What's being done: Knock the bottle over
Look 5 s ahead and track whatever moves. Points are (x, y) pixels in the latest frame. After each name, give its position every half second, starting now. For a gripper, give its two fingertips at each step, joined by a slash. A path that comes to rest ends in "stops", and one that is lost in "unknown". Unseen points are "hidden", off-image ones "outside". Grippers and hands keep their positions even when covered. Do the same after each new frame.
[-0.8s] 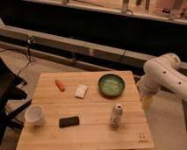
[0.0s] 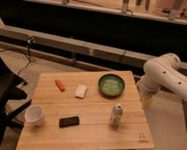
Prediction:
robot's right gripper: (145, 108)/(139, 86) (145, 108)/(139, 86) (145, 108)/(139, 86) (143, 110)/(137, 88) (141, 109)/(136, 92) (137, 107)/(135, 97) (131, 104)/(131, 102) (129, 105)/(128, 104) (127, 106)/(126, 104) (123, 106)/(122, 105) (121, 107)/(121, 105)

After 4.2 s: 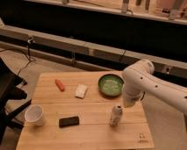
white metal bottle: (116, 116) (114, 117) (113, 118) (111, 119) (110, 120) (108, 120) (107, 122) (106, 123) (105, 124) (104, 125) (104, 125)
robot's right gripper: (126, 106)/(125, 104) (123, 107)/(122, 105) (120, 107)/(119, 105) (119, 108)/(118, 106) (116, 109)/(115, 107) (113, 110)/(112, 108) (111, 111)/(110, 109) (110, 112)/(109, 110) (108, 112)/(107, 110) (107, 113)/(106, 111) (106, 113)/(105, 111)

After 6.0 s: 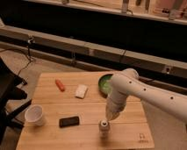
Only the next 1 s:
white metal bottle: (104, 129) (101, 132) hidden
robot's right gripper: (110, 120)/(109, 118) (104, 122)/(103, 120) (101, 121)/(100, 120)

